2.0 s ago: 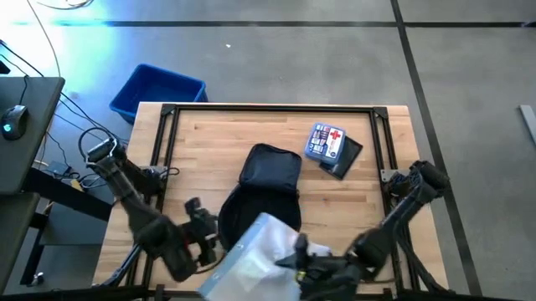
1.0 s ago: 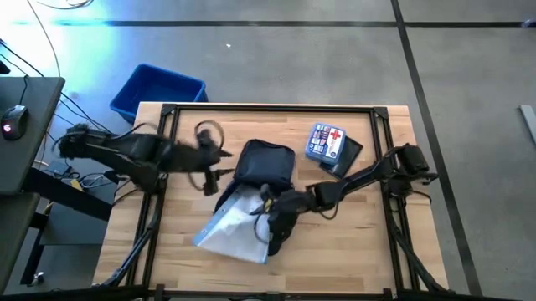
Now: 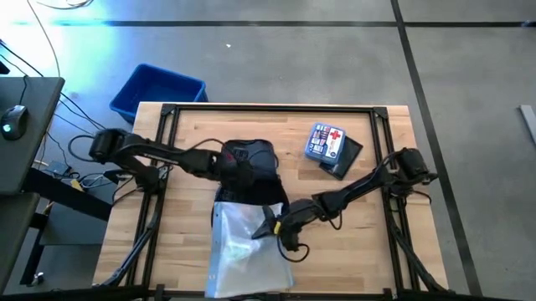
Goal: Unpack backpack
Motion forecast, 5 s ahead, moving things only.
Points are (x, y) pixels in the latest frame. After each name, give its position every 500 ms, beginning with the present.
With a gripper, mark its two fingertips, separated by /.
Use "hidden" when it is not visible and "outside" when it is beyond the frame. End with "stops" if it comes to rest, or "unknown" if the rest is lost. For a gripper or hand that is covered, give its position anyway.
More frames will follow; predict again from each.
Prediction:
black zippered backpack: (250, 194) (249, 192) (248, 193) (248, 195) (251, 191) (258, 179) (260, 178) (261, 177) stops
translucent plastic pouch: (249, 249) (246, 247) (246, 247) (246, 245) (240, 226) (242, 204) (239, 198) (238, 194) (240, 194) (244, 193) (245, 193)
robot's left gripper: (250, 171)/(248, 181) (251, 165)/(250, 174) (250, 168)/(250, 171) (260, 180)/(260, 180) (257, 194)/(257, 194) (253, 201)/(253, 201) (230, 233)/(230, 233) (243, 228)/(244, 232) (246, 212)/(246, 224) (245, 225)/(245, 226) (244, 241)/(244, 241)
robot's right gripper: (255, 241)/(253, 238) (254, 241)/(252, 238) (252, 238)/(250, 236) (253, 234)/(250, 232) (250, 210)/(248, 208) (252, 196)/(250, 193) (251, 194)/(250, 190) (251, 193)/(250, 189) (252, 194)/(251, 189) (254, 194)/(253, 190) (260, 187)/(259, 183)

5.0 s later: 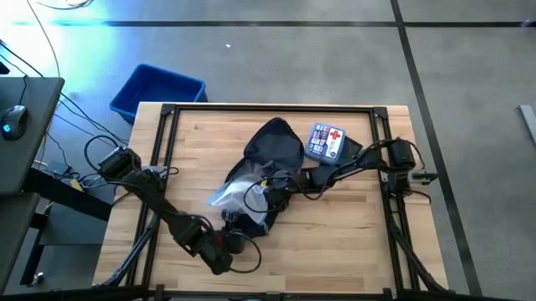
black zippered backpack: (265, 178) (265, 181) (264, 186) (263, 189) (263, 190) (261, 193) (261, 194) (266, 192) (271, 189) (276, 195) (281, 202)
translucent plastic pouch: (245, 193) (248, 196) (249, 204) (249, 207) (250, 208) (251, 209) (254, 209) (260, 206) (267, 202) (269, 208) (271, 214)
robot's left gripper: (244, 241)/(244, 241) (245, 242)/(245, 242) (245, 243)/(245, 243) (244, 242)/(244, 242) (243, 245)/(243, 245) (245, 247)/(245, 247) (251, 244)/(251, 244) (255, 238)/(255, 238) (243, 255)/(243, 255) (243, 249)/(243, 249) (245, 247)/(245, 247)
robot's right gripper: (260, 187)/(259, 183) (268, 192)/(263, 178) (280, 198)/(273, 181) (264, 224)/(257, 211) (265, 211)/(265, 211) (268, 197)/(268, 197) (259, 202)/(257, 191) (269, 221)/(266, 213) (282, 213)/(280, 209) (279, 212)/(277, 208) (247, 223)/(245, 218)

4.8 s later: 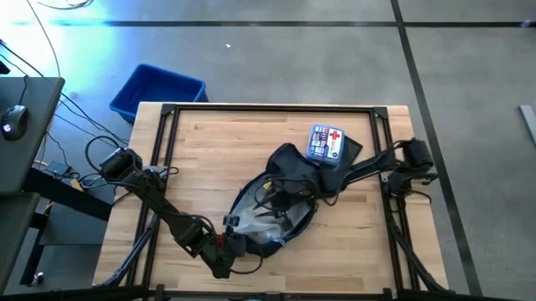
black zippered backpack: (279, 200) (285, 204) (288, 208) (287, 208) (281, 208) (273, 206) (274, 206) (274, 206) (258, 192) (231, 183) (225, 181)
translucent plastic pouch: (270, 212) (273, 216) (273, 219) (273, 220) (270, 222) (268, 223) (270, 223) (270, 223) (262, 209) (239, 198) (233, 196)
blue first aid kit: (325, 145) (325, 145) (325, 145) (325, 145) (325, 145) (325, 145) (325, 145) (325, 145) (325, 145) (325, 145) (309, 170)
robot's left gripper: (245, 247)/(245, 247) (243, 245)/(243, 245) (238, 237)/(238, 237) (242, 239)/(242, 239) (241, 248)/(241, 248) (272, 253)/(272, 254) (270, 259)/(269, 270) (289, 211)/(290, 220) (267, 179)/(271, 186) (246, 160)/(250, 167) (277, 162)/(282, 169)
robot's right gripper: (255, 215)/(253, 210) (249, 229)/(247, 225) (248, 224)/(247, 223) (243, 216)/(242, 214) (267, 211)/(267, 210) (247, 198)/(247, 198) (291, 182)/(291, 182) (303, 176)/(303, 176) (284, 165)/(284, 165) (311, 149)/(311, 148) (306, 170)/(306, 170)

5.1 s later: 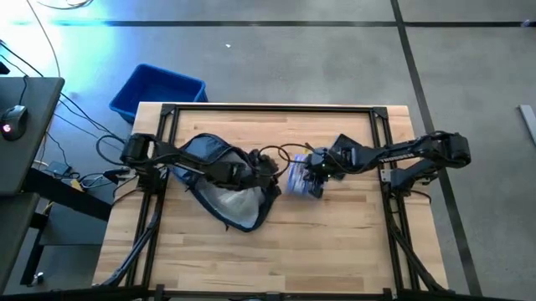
black zippered backpack: (225, 181) (223, 182) (221, 180) (218, 176) (216, 175) (215, 175) (215, 175) (218, 176) (233, 180) (238, 179) (236, 175)
translucent plastic pouch: (233, 196) (231, 194) (231, 189) (227, 183) (226, 182) (226, 182) (226, 182) (230, 185) (240, 193) stops
blue first aid kit: (305, 176) (293, 206) (294, 207) (300, 212) (297, 202) (289, 192) (287, 196) (281, 194) (261, 186) (242, 175) (232, 170)
robot's left gripper: (278, 165)/(282, 173) (281, 211)/(281, 218) (277, 228)/(278, 231) (279, 217)/(279, 217) (275, 214)/(275, 214) (223, 173)/(225, 176) (203, 155)/(207, 166) (201, 157)/(201, 157) (229, 160)/(229, 160) (232, 158)/(232, 158) (238, 174)/(238, 174)
robot's right gripper: (303, 178)/(303, 177) (311, 176)/(312, 172) (301, 197)/(302, 187) (301, 212)/(300, 205) (302, 206)/(301, 204) (291, 189)/(290, 185) (292, 198)/(290, 194) (287, 196)/(285, 192) (264, 189)/(263, 186) (241, 178)/(241, 175) (240, 169)/(242, 164)

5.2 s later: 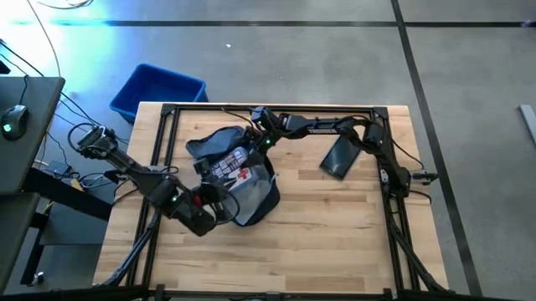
black zippered backpack: (234, 175) (234, 175) (234, 175) (228, 162) stops
translucent plastic pouch: (242, 189) (242, 189) (242, 189) (235, 175) stops
blue first aid kit: (229, 171) (231, 174) (229, 172) (222, 157) stops
black smartphone: (341, 157) (341, 157) (341, 157) (341, 157) (341, 157) (341, 157) (321, 174) (316, 179) (315, 180) (312, 185) (314, 185)
robot's left gripper: (236, 178)/(236, 178) (232, 178)/(232, 178) (230, 173)/(230, 173) (231, 173)/(231, 173) (229, 182)/(229, 182) (239, 186)/(239, 186) (278, 208)/(278, 208) (291, 215)/(291, 215) (297, 200)/(297, 200) stops
robot's right gripper: (240, 167)/(242, 159) (259, 178)/(253, 163) (247, 204)/(242, 190) (234, 180)/(236, 166) (261, 164)/(263, 149) (329, 170)/(337, 159) (307, 192)/(312, 183) (322, 168)/(329, 160) (327, 166)/(334, 162) (317, 179)/(322, 175) (318, 185)/(320, 184)

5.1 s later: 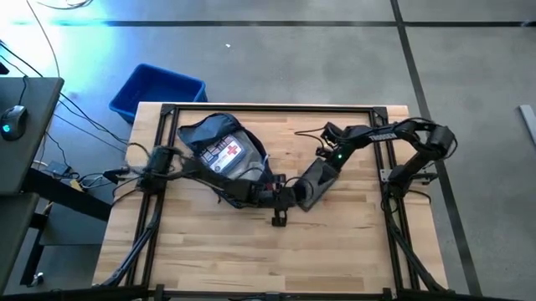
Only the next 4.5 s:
black zippered backpack: (227, 159) (227, 159) (227, 159) (228, 161) (228, 163) (228, 165) (228, 166) (228, 166) (232, 170) (237, 176)
translucent plastic pouch: (234, 171) (234, 171) (234, 171) (234, 174) (234, 176) (234, 178) (234, 178) (234, 179) (237, 183) (242, 190)
blue first aid kit: (222, 156) (222, 156) (222, 156) (223, 158) (222, 159) (221, 160) (221, 160) (222, 160) (227, 163) (232, 170)
black smartphone: (314, 185) (282, 159) (243, 166) (240, 174) (239, 175) (237, 177) (238, 178) (240, 179) (243, 184) (248, 191)
robot's left gripper: (294, 201)/(294, 201) (252, 182)/(252, 182) (231, 179)/(231, 179) (231, 178)/(231, 178) (235, 179)/(235, 179) (236, 178)/(236, 178) (235, 175)/(235, 175) (237, 180)/(237, 180) (239, 182)/(239, 182) (208, 164)/(208, 164)
robot's right gripper: (319, 185)/(319, 184) (290, 161)/(290, 161) (249, 168)/(249, 168) (250, 178)/(251, 175) (241, 175)/(241, 167) (244, 174)/(244, 163) (269, 174)/(266, 163) (266, 171)/(265, 162) (262, 166)/(261, 161) (261, 204)/(259, 199)

